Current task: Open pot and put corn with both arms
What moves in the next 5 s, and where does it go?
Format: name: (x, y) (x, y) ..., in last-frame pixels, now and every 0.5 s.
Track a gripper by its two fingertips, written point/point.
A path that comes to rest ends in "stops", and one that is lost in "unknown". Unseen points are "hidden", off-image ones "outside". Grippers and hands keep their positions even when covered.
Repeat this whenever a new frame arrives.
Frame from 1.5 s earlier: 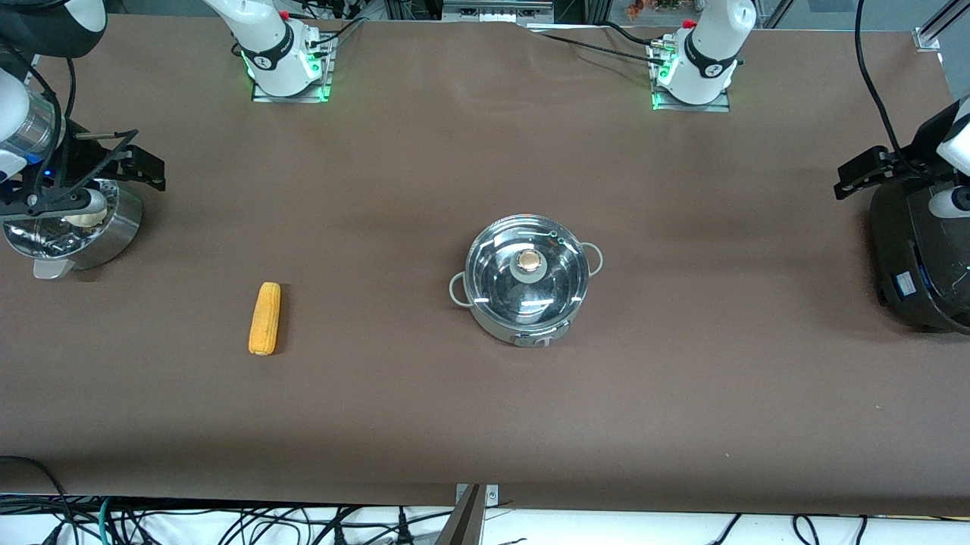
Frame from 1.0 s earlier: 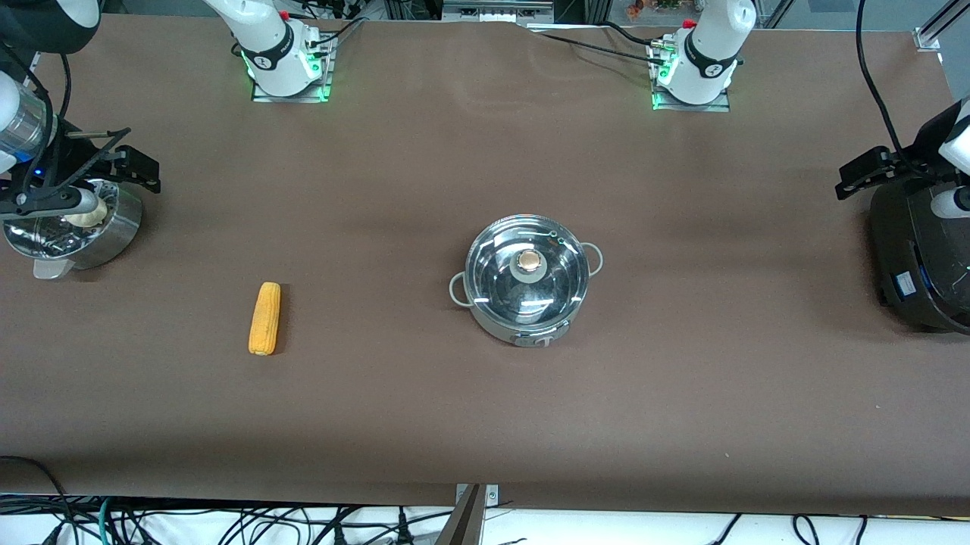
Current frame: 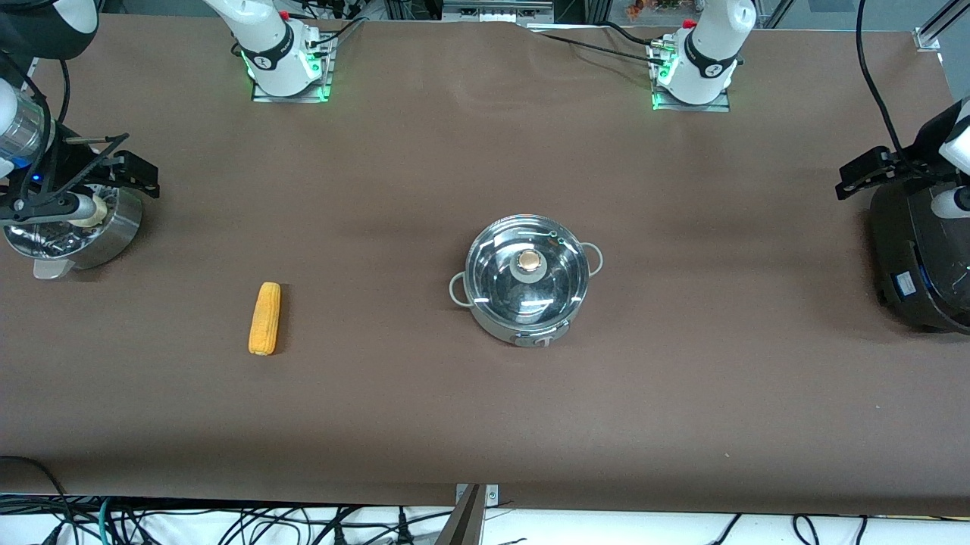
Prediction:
robot's left gripper: (841, 192)/(904, 189) (841, 192)/(904, 189) (843, 193)/(906, 189) (843, 193)/(907, 189) (840, 192)/(903, 190) (834, 194)/(897, 192) (781, 194)/(840, 195) (651, 231)/(703, 224) (551, 258)/(596, 243) (507, 266)/(549, 250) (512, 269)/(542, 258)
robot's right gripper: (93, 197)/(154, 193) (93, 197)/(154, 193) (94, 197)/(154, 193) (100, 202)/(160, 197) (135, 242)/(189, 236) (176, 293)/(223, 288) (202, 312)/(245, 308) (225, 313)/(266, 312) (241, 316)/(281, 317) (247, 321)/(285, 322) (250, 323)/(286, 324)

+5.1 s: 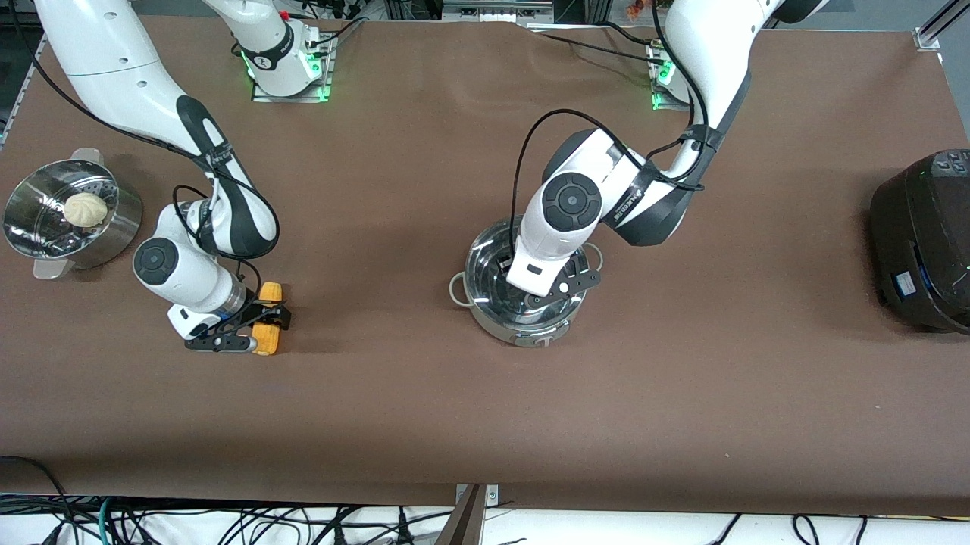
yellow corn cob: (265, 318) (260, 301) (254, 284) (275, 269) (394, 259) (496, 254) (512, 268) (524, 278) stops
glass pot lid with knob: (527, 271) (590, 275) (652, 280) (705, 286) (720, 303) (732, 316) stops
robot's left gripper: (515, 269)/(540, 259) (518, 269)/(541, 260) (612, 281)/(637, 275) (717, 283)/(742, 283) (744, 304)/(767, 307) (730, 312)/(752, 315) (725, 306)/(765, 312) (754, 278)/(799, 283) (837, 216)/(895, 222) (899, 152)/(968, 157) (890, 162)/(959, 166)
robot's right gripper: (255, 324)/(284, 325) (261, 325)/(279, 325) (242, 312)/(257, 311) (269, 274)/(286, 275) (422, 243)/(440, 244) (496, 259)/(513, 259) (511, 278)/(527, 278) (517, 286)/(533, 286) (510, 282)/(545, 281) (491, 278)/(536, 276) (373, 262)/(427, 255)

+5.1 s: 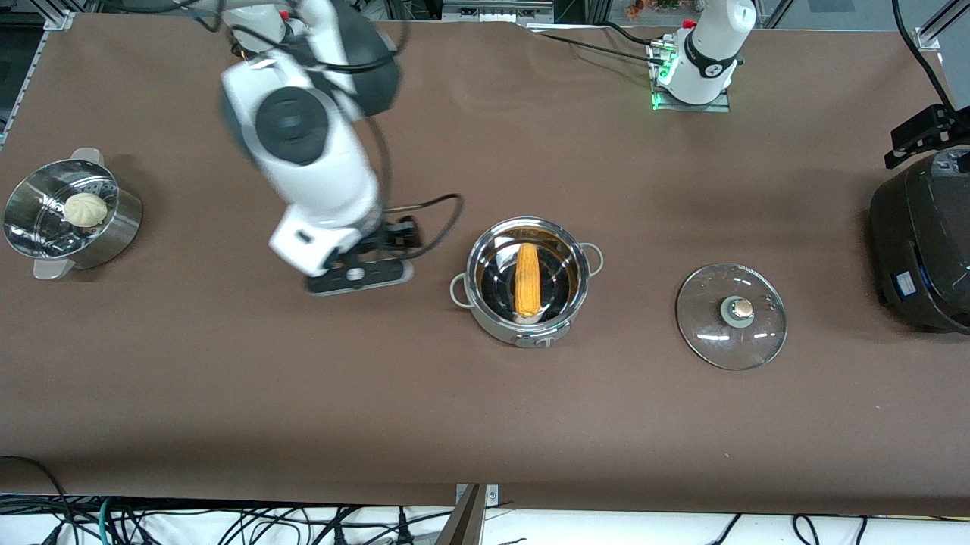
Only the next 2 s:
robot's right gripper: (352, 262)/(407, 253) (162, 267)/(222, 257) (111, 231)/(170, 229) (87, 179)/(149, 186) (94, 172)/(154, 171)

